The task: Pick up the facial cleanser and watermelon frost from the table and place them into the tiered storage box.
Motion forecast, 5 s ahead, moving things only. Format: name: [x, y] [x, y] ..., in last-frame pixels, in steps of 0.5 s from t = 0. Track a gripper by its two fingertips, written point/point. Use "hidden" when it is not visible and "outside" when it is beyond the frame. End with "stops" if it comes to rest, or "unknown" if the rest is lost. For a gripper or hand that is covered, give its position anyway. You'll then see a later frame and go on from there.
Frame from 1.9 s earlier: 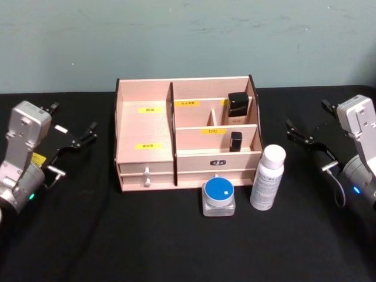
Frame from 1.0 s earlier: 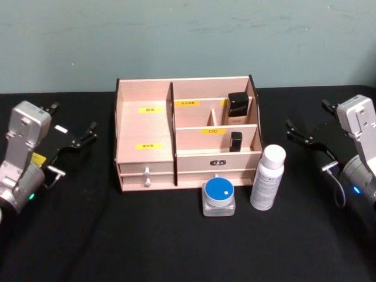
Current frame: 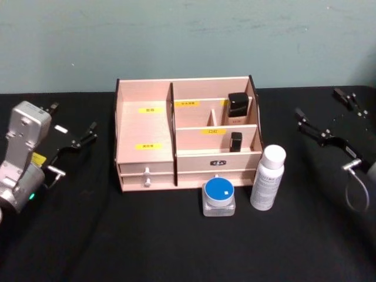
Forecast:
white bottle: [268, 178] [268, 178] [268, 178] [268, 178] [268, 178] [268, 178] [268, 178] [268, 178] [269, 176] [270, 175] [251, 153]
robot's right gripper: [299, 112]/[336, 93] [297, 138]/[333, 116] [284, 177]/[316, 152] [280, 191]/[311, 167] [271, 193]/[300, 171] [262, 186]/[291, 165] [256, 178]/[285, 158] [255, 178]/[284, 158] [259, 175]/[280, 160] [261, 173]/[278, 161] [250, 153]/[267, 140]

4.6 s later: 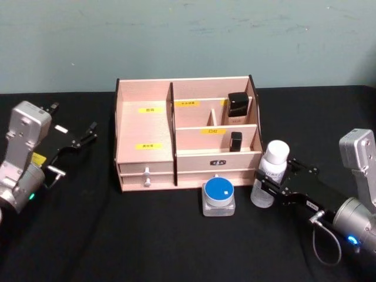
white bottle: [270, 175] [247, 148] [223, 121] [205, 98] [203, 94] [202, 89] [203, 94] [200, 102] [200, 105] [197, 106] [194, 107]
robot's right gripper: [260, 172]/[277, 161] [245, 148]/[262, 134] [206, 111]/[223, 97] [195, 96]/[212, 83] [194, 91]/[210, 78] [192, 88]/[208, 75] [193, 93]/[209, 81] [191, 100]/[207, 88] [190, 103]/[206, 91] [187, 106]/[210, 89] [190, 104]/[216, 83]

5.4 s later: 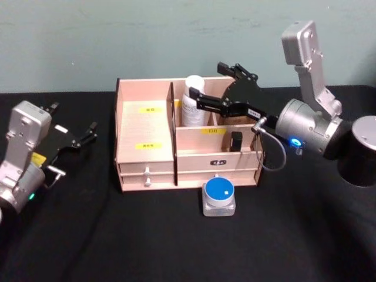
robot's right gripper: [193, 92]/[220, 68] [207, 137]/[236, 109] [220, 188]/[251, 160] [227, 213]/[259, 187] [224, 218]/[256, 194] [218, 212]/[249, 188] [211, 207]/[240, 184] [207, 202]/[236, 180] [204, 202]/[233, 180] [205, 205]/[233, 183] [206, 203]/[231, 184]

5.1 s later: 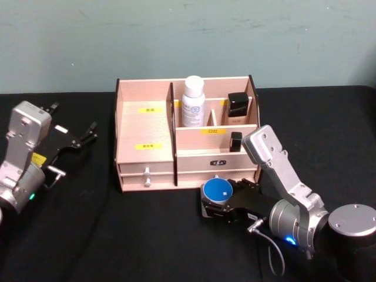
clear jar with blue lid: [217, 197] [216, 198] [211, 194] [184, 164] [157, 134] [150, 124] [149, 120] [148, 120] [147, 123] stops
robot's right gripper: [206, 202]/[230, 184] [208, 201]/[229, 185] [204, 198]/[225, 182] [184, 177]/[204, 158] [149, 137]/[169, 115] [142, 131]/[162, 110] [142, 123]/[161, 105] [141, 122]/[160, 105] [140, 126]/[159, 109] [140, 126]/[160, 108] [136, 123]/[163, 98]

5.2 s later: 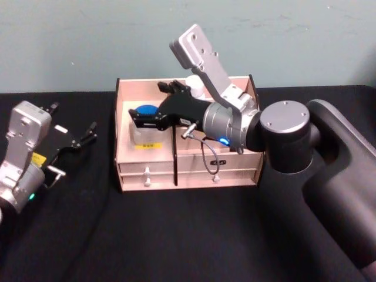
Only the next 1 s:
robot's right gripper: [135, 114]/[162, 88] [160, 78]/[193, 52] [256, 74]/[299, 59]

